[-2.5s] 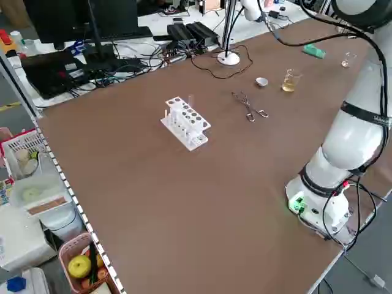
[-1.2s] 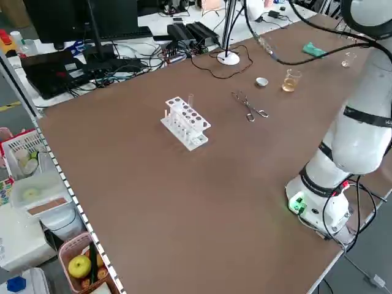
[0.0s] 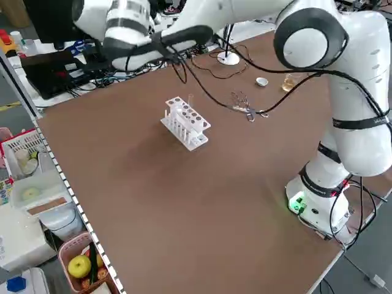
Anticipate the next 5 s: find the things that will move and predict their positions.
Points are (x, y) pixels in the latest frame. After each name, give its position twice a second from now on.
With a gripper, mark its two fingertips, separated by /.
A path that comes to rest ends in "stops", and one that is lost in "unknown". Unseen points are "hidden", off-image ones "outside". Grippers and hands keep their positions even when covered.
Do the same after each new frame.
left gripper: (171, 29)/(184, 37) (175, 52)/(187, 59) (179, 74)/(191, 82) (183, 96)/(195, 104) (184, 97)/(195, 105) (185, 97)/(196, 105) (186, 98)/(197, 105) (187, 99)/(195, 104) (188, 99)/(194, 103) (189, 98)/(193, 101) (189, 89)/(193, 92)
right gripper: outside outside outside (349, 48)/(364, 53) (347, 51)/(362, 56) (344, 55)/(360, 59) (342, 58)/(358, 62) (342, 59)/(356, 63) stops

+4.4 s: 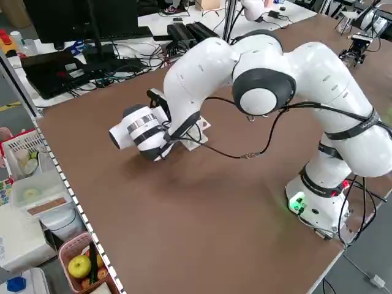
clear glass test tube: hidden hidden hidden hidden hidden hidden (240, 66) (247, 66) (257, 66) (268, 67) (278, 68)
small clear glass beaker: (349, 59) hidden hidden hidden hidden hidden hidden hidden (341, 60) (340, 60) (337, 60)
left gripper: (189, 100)/(193, 102) (189, 91)/(193, 93) (189, 82)/(193, 84) (197, 66)/(201, 68) (207, 47)/(211, 50) (223, 50)/(226, 52) (238, 53)/(242, 55) (251, 55)/(255, 57) (262, 56)/(266, 58) (273, 58)/(277, 61) (282, 61)/(286, 64)
right gripper: (342, 61)/(354, 66) (343, 60)/(354, 65) (343, 60)/(353, 64) (344, 60)/(353, 64) (344, 60)/(353, 64) (344, 60)/(353, 63) (344, 59)/(353, 63) (342, 59)/(351, 63) (339, 59)/(347, 63) (337, 59)/(344, 63) (334, 58)/(342, 63)

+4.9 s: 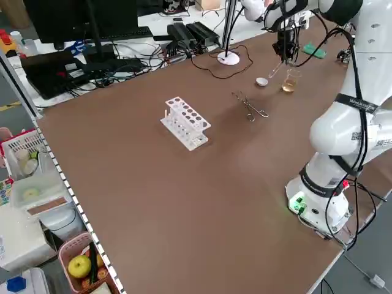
clear glass test tube: (277, 68) (280, 69) (282, 70) (283, 70) (284, 70) (286, 70) stops
small clear glass beaker: (339, 60) (330, 60) (322, 59) (319, 59) stops
left gripper: (282, 61)/(285, 63) (283, 63)/(287, 65) (285, 65)/(288, 68) (286, 66)/(289, 68) (287, 66)/(290, 69) (288, 67)/(290, 70) (288, 67)/(291, 70) stops
right gripper: (336, 58)/(344, 63) (327, 58)/(335, 63) (318, 57)/(326, 62) (316, 57)/(323, 62) stops

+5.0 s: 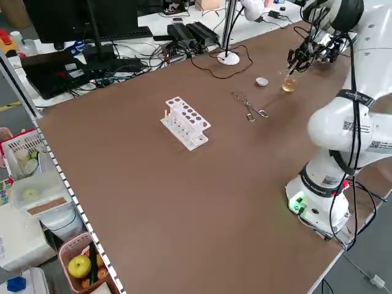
clear glass test tube: (288, 72) (289, 72) (288, 68) (288, 67) (287, 67) (287, 67) (287, 69) (288, 68) (289, 65) (270, 56) (237, 43)
small clear glass beaker: (317, 59) (317, 59) (313, 60) (311, 60) (310, 60) (309, 61) hidden hidden (307, 60) stops
left gripper: (289, 70)/(291, 73) (289, 70)/(291, 73) (288, 66)/(289, 70) (288, 66)/(289, 69) (288, 65)/(288, 69) (288, 66)/(288, 70) (288, 68)/(287, 72) (289, 66)/(288, 70) (289, 64)/(289, 67) (272, 54)/(273, 58) (243, 40)/(245, 44)
right gripper: (314, 57)/(320, 62) (314, 57)/(320, 62) (310, 58)/(317, 62) (308, 58)/(315, 63) (307, 58)/(313, 63) (305, 58)/(312, 63) (305, 59)/(312, 64) (305, 58)/(312, 63) stops

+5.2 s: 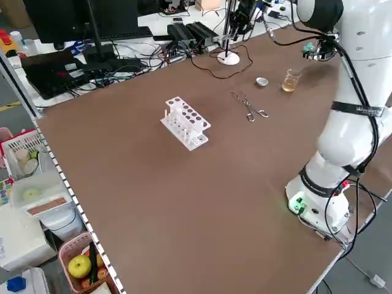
clear glass test tube: (224, 38) (202, 52) (180, 66) (189, 75) hidden hidden hidden hidden hidden hidden hidden
small clear glass beaker: (307, 58) hidden hidden hidden hidden hidden hidden hidden hidden (307, 70) (306, 70)
left gripper: (232, 35)/(234, 38) (210, 46)/(213, 49) (188, 58)/(191, 60) (194, 64)/(197, 67) (198, 71)/(202, 73) (196, 78)/(200, 81) (195, 83)/(198, 85) (193, 87)/(197, 90) (192, 91)/(195, 94) (192, 97)/(196, 100) (192, 100)/(196, 103)
right gripper: (304, 55)/(311, 60) (304, 55)/(311, 60) (304, 55)/(311, 60) (304, 55)/(311, 60) (304, 56)/(311, 61) (305, 57)/(312, 63) (305, 59)/(311, 65) (305, 61)/(311, 67) (304, 63)/(310, 69) (303, 66)/(308, 72) (302, 66)/(307, 73)

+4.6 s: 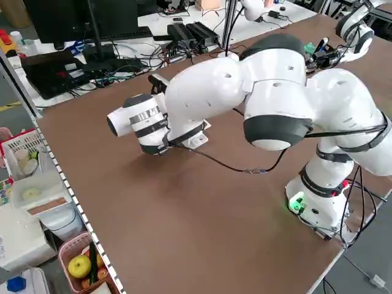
left gripper: (192, 99)/(196, 101) (192, 101)/(196, 103) (191, 103)/(195, 105) (190, 104)/(196, 107) (188, 102)/(199, 109) (189, 100)/(200, 107) stops
right gripper: (303, 66)/(308, 73) (302, 66)/(307, 73) (301, 67)/(306, 74) (301, 67)/(305, 74) (300, 67)/(304, 74) (299, 67)/(303, 74) (297, 66)/(301, 73) stops

